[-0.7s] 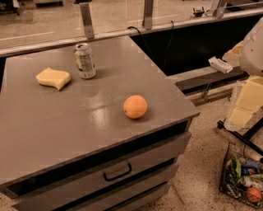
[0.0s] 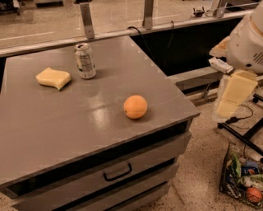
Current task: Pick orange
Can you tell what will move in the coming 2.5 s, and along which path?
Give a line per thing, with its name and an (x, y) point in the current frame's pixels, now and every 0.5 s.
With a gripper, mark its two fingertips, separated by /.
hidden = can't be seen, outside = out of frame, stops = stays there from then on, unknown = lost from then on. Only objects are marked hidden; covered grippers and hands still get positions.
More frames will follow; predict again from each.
robot gripper: (220, 120)/(210, 53) (192, 113)/(182, 54) (166, 113)/(155, 60) (150, 123)/(138, 71) (141, 126)/(130, 84) (136, 127)/(128, 97)

